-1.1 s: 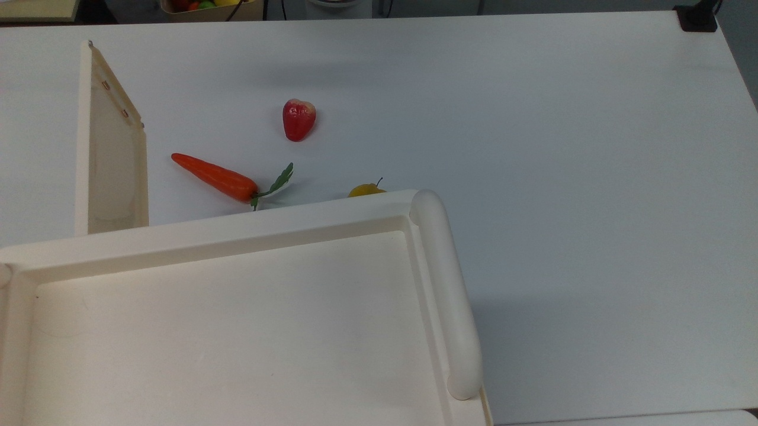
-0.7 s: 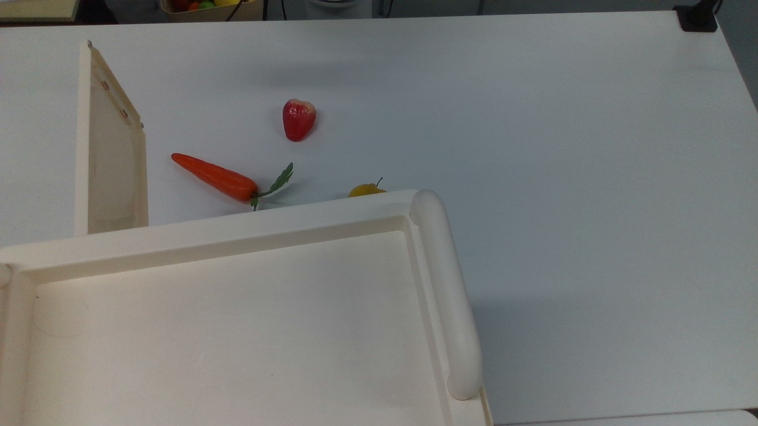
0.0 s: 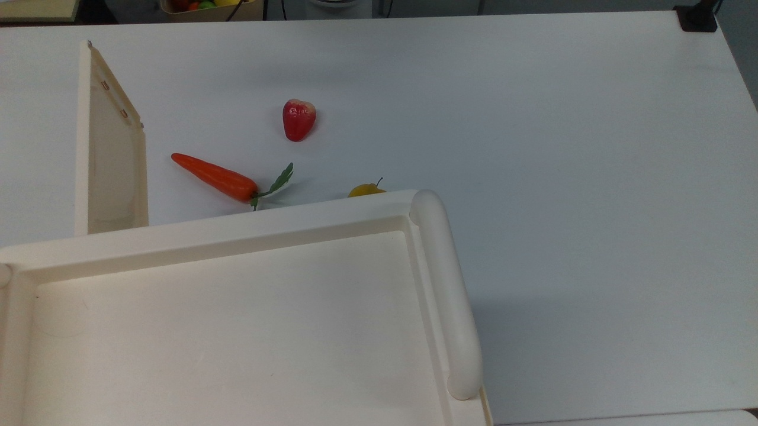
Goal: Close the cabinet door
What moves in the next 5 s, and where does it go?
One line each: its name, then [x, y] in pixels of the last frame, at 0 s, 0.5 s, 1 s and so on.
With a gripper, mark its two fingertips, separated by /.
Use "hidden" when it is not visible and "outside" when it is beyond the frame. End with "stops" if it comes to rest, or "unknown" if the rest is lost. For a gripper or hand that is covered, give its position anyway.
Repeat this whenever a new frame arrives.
cream cabinet door: [114, 180] [114, 180] [114, 180] [114, 180] [127, 179] [189, 191] [218, 211] [240, 248] hidden hidden hidden
gripper: [183, 3]/[214, 2] [187, 16]/[187, 16] [116, 45]/[117, 44] [64, 103]/[65, 102] [79, 165]/[81, 165] [155, 189]/[162, 188] [254, 207]/[261, 205] [306, 245]/[314, 244] [316, 259]/[325, 258] [314, 270]/[324, 270] [308, 271]/[322, 271]

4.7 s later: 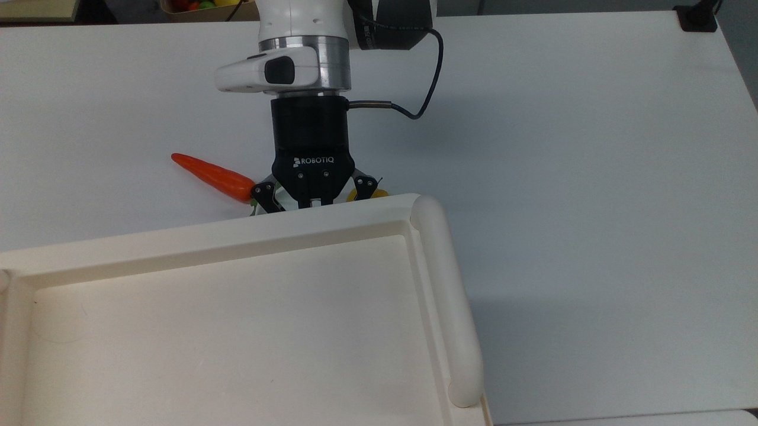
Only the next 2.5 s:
gripper: [314, 272]/[324, 272] [289, 258]/[300, 257] [249, 140]/[255, 139] [227, 15]/[263, 13] outside outside

